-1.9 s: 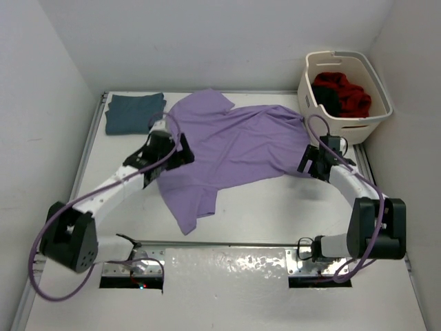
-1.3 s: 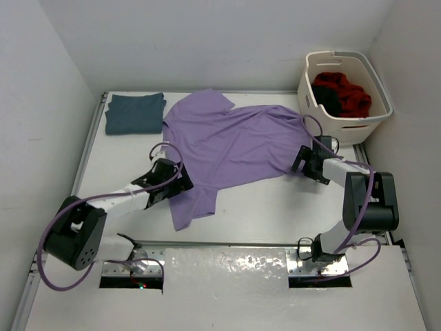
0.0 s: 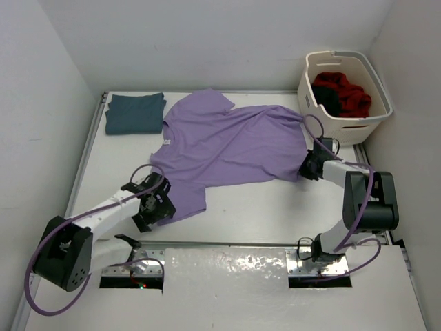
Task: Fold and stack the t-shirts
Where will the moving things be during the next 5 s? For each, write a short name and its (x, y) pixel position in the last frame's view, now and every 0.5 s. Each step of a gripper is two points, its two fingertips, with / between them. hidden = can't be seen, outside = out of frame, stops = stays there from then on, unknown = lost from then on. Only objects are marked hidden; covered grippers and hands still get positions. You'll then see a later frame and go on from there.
robot's left gripper: (152, 229)/(172, 217) (166, 224)/(167, 223) (167, 222)/(168, 221) (167, 220)/(168, 220) (167, 218)/(168, 218) stops
robot's right gripper: (300, 173)/(301, 173) (301, 152)/(302, 152) (277, 140)/(291, 143) (284, 154)/(298, 157) (257, 139)/(269, 141) (282, 145)/(290, 146) (283, 149)/(290, 150) (282, 149)/(287, 149) (282, 150)/(287, 151) (284, 150)/(285, 151) (296, 147)/(297, 147)

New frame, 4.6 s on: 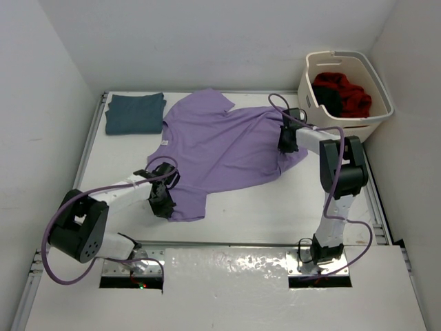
purple t-shirt: (218, 148) (220, 140) (222, 133) (216, 128) (204, 146) (214, 181) (217, 180) (221, 178) (234, 162) (236, 169) (238, 175)
robot's left gripper: (168, 217)/(169, 216) (167, 214)/(168, 213) (167, 179)/(168, 178) (122, 107)/(123, 106) outside (104, 41)/(106, 41) (174, 109)/(175, 109) (179, 101)/(180, 101) (179, 85)/(180, 85) (179, 110)/(180, 110) (175, 131)/(176, 131)
robot's right gripper: (284, 151)/(285, 151) (304, 150)/(305, 151) (314, 161)/(315, 161) (349, 102)/(350, 103) outside (372, 67)/(373, 67) (299, 124)/(299, 124) (301, 114)/(302, 114) (315, 94)/(316, 94) (315, 96)/(315, 96) (318, 107)/(319, 107)

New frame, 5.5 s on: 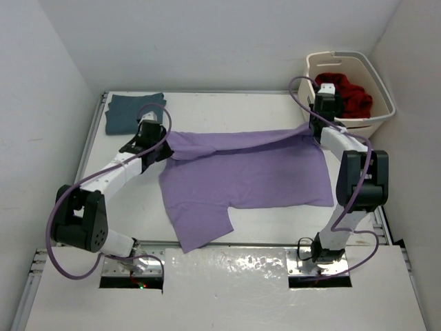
purple t-shirt: (238, 179) (238, 179) (238, 179) (238, 179) (236, 176) (233, 171) stops
robot's left gripper: (170, 152)/(171, 151) (167, 175)/(173, 172) (165, 164)/(187, 155) (182, 141)/(202, 134) (172, 137)/(191, 129) (176, 125)/(194, 117) (180, 117)/(203, 112) (167, 207)/(190, 199) (171, 239)/(189, 232) (181, 232)/(186, 230) (182, 228)/(183, 227)
robot's right gripper: (321, 121)/(322, 121) (323, 140)/(324, 140) (310, 139)/(335, 141) (279, 134)/(300, 134) (283, 135)/(304, 138) (283, 135)/(304, 139) (286, 132)/(310, 134) (310, 177)/(333, 189) (315, 181)/(337, 195) (317, 182)/(339, 195) (319, 191)/(341, 205)

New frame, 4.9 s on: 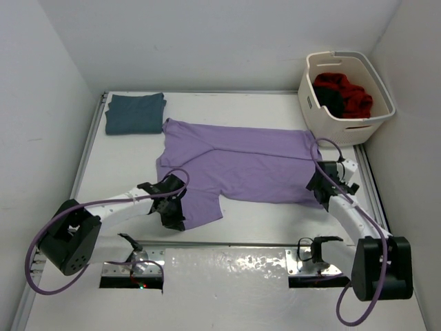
purple t-shirt: (233, 170) (233, 169) (235, 166) (237, 163) (238, 159) (239, 154) (240, 150) stops
robot's left gripper: (182, 229)/(183, 229) (183, 225)/(185, 225) (183, 224)/(184, 224) (194, 183)/(195, 183) (180, 145)/(181, 144) (180, 123)/(182, 123) (168, 123)/(189, 120) (174, 132)/(195, 128) (177, 146)/(197, 142) (175, 146)/(196, 142) (177, 143)/(197, 139)
robot's right gripper: (318, 187)/(341, 201) (315, 201)/(333, 215) (322, 202)/(323, 203) (320, 194)/(321, 194) (324, 162)/(325, 162) (323, 154)/(324, 154) (320, 150)/(330, 156) (300, 144)/(323, 153) (281, 154)/(303, 160) (283, 128)/(304, 134) (285, 147)/(307, 152)

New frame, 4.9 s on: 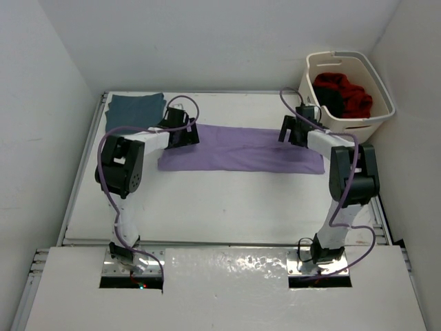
purple t-shirt: (240, 150) (240, 146) (228, 157) (221, 165) (219, 165) stops
robot's left gripper: (176, 145)/(196, 141) (180, 136)/(201, 132) (213, 112)/(231, 111) (225, 108)/(241, 105) (219, 102)/(233, 93) (200, 96)/(215, 85) (181, 64)/(202, 56) (185, 121)/(207, 116) (213, 141)/(234, 141) (216, 152)/(235, 153) (215, 149)/(235, 150)
robot's right gripper: (284, 139)/(306, 144) (284, 153)/(305, 157) (238, 201)/(259, 195) (207, 234)/(219, 218) (215, 228)/(228, 210) (236, 205)/(258, 195) (245, 215)/(266, 205) (249, 226)/(260, 219) (251, 222)/(259, 216) (248, 215)/(249, 215) (251, 225)/(252, 224)

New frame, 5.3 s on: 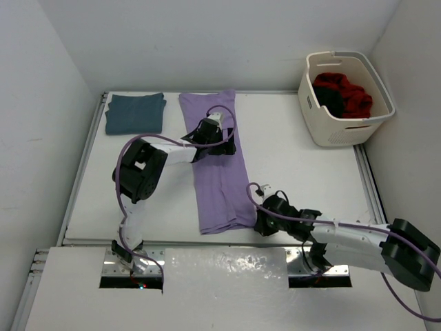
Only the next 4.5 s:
purple t-shirt: (218, 162) (218, 162) (218, 162) (218, 162) (218, 162) (218, 162) (218, 160) (216, 149) (215, 139) (214, 136)
robot's left gripper: (215, 149)/(235, 149) (217, 148)/(237, 150) (205, 176)/(227, 177) (199, 236)/(221, 239) (195, 235)/(206, 235) (205, 231)/(206, 231) (206, 231)/(207, 231) (206, 197)/(207, 197) (197, 156)/(197, 156) (192, 136)/(193, 135)
robot's right gripper: (255, 229)/(256, 228) (254, 231)/(268, 225) (253, 221)/(270, 214) (248, 225)/(263, 219) (249, 227)/(262, 222) (250, 224)/(258, 221) (255, 221)/(255, 221) (249, 192)/(249, 192) (236, 148)/(237, 148) (234, 129)/(235, 129)

